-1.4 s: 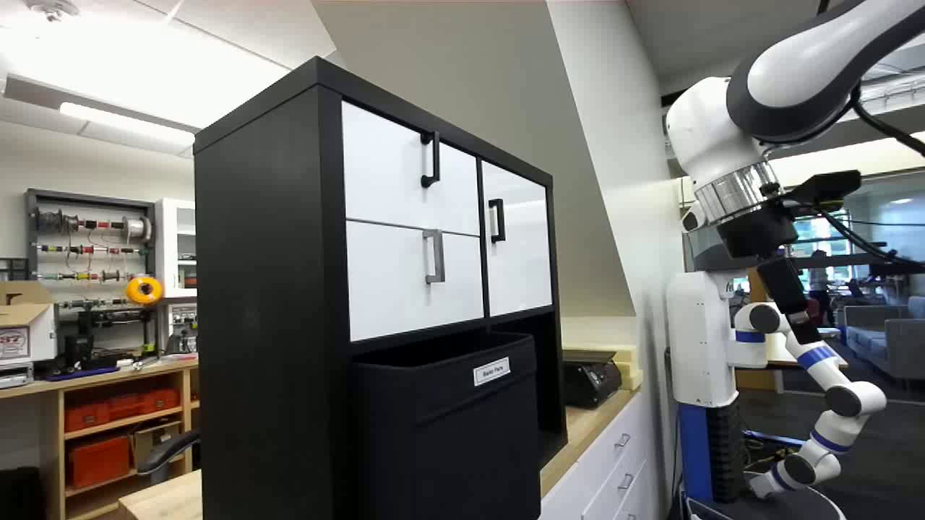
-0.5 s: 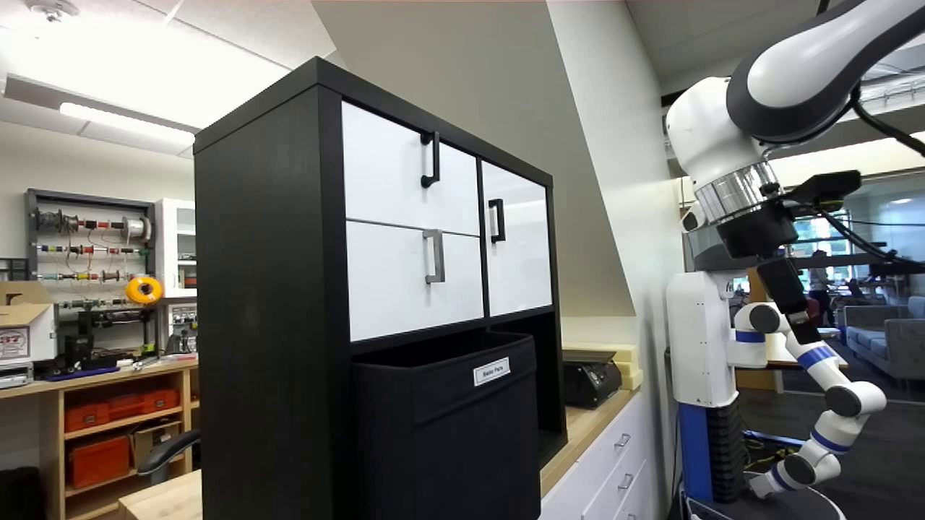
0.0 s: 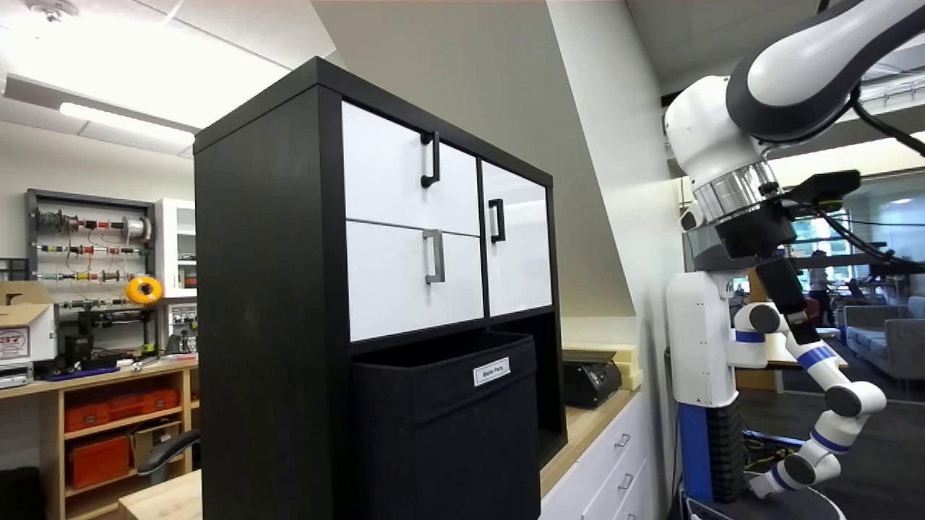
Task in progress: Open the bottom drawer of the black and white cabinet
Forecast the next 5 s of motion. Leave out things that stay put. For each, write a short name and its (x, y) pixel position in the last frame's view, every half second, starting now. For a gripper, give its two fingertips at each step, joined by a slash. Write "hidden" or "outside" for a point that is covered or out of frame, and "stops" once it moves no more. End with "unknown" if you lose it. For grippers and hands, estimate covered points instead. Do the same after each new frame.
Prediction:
gripper: (799, 328)/(808, 342) (761, 319)/(768, 332) (678, 297)/(675, 304) (595, 278)/(577, 277) (552, 279)/(529, 275) (551, 278)/(527, 275) (540, 271)/(516, 267) (510, 260)/(482, 257) (480, 259)/(449, 257) (460, 257)/(429, 257) (455, 257)/(425, 259)

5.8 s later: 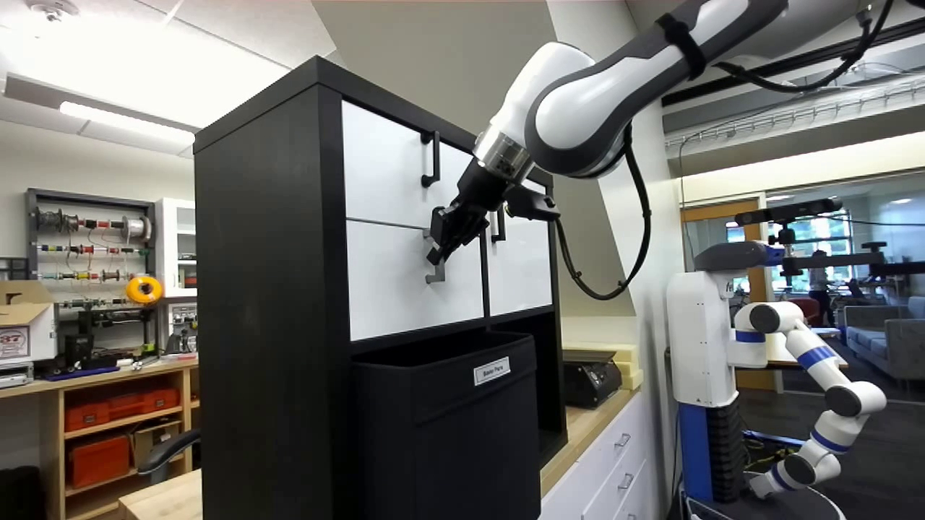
white drawer with gray handle: (415, 279) (415, 279) (419, 278) (431, 277) (448, 277) (463, 276) (473, 276) (484, 276) (493, 276) stops
gripper: (438, 261)/(432, 261) (438, 261)/(433, 261) (443, 261)/(438, 261) (462, 258)/(457, 258) (489, 255)/(484, 255) (515, 253)/(510, 253) (532, 252)/(528, 251) (549, 251)/(545, 250) (567, 251)/(563, 250) (575, 257)/(570, 255) (665, 342)/(654, 346)

